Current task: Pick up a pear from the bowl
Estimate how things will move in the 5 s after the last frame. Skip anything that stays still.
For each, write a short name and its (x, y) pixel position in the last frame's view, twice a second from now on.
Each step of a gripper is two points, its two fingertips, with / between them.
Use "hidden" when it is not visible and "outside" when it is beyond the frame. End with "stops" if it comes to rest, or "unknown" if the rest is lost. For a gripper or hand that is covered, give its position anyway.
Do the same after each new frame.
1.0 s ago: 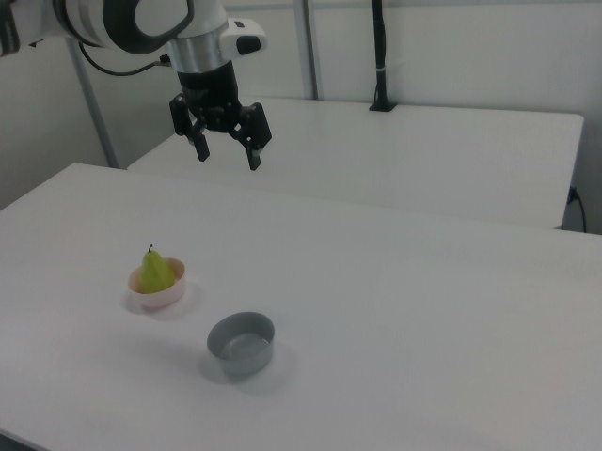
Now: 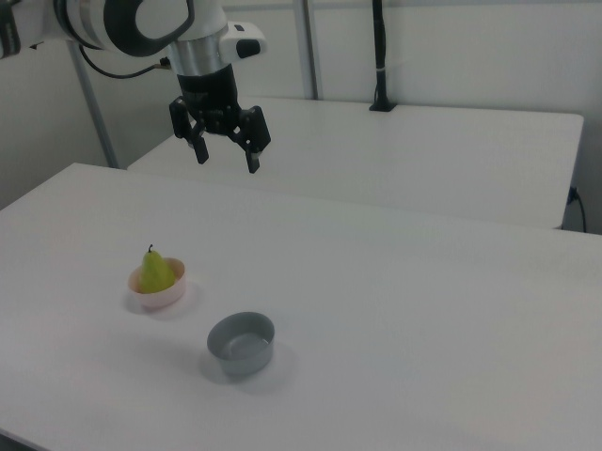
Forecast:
green pear: (156, 273) (156, 273) (156, 273) (156, 273) (156, 273) (156, 273) (157, 272) (158, 269) (166, 242) (177, 208) (200, 190)
gripper: (255, 170)/(208, 162) (243, 184)/(190, 185) (190, 206)/(138, 209) (168, 239)/(122, 241) (171, 256)/(128, 258) (175, 267)/(133, 270) (170, 274)/(144, 276) (170, 271)/(144, 273) (167, 243)/(140, 245) (178, 212)/(149, 212) (208, 177)/(179, 175)

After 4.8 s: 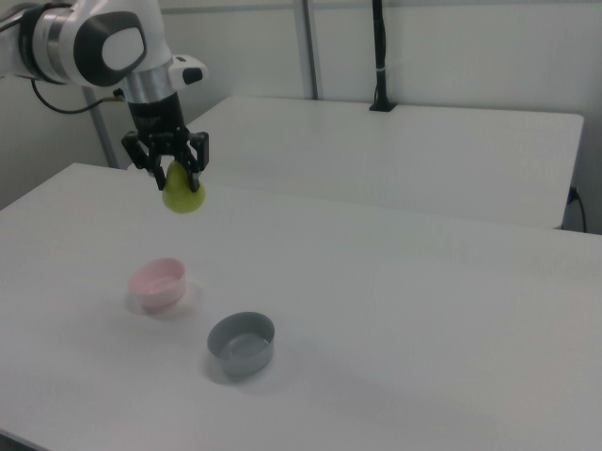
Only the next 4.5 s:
green pear: (182, 188) (222, 194) (262, 200) (301, 240) (330, 288) (339, 313) (342, 322) stops
gripper: (196, 189)/(167, 188) (228, 170)/(200, 167) (276, 195)/(245, 194) (321, 242)/(290, 241) (354, 302)/(325, 299) (355, 323)/(326, 319) (366, 313)/(320, 306) (341, 271)/(298, 258) (274, 210)/(237, 192) (224, 175)/(182, 162)

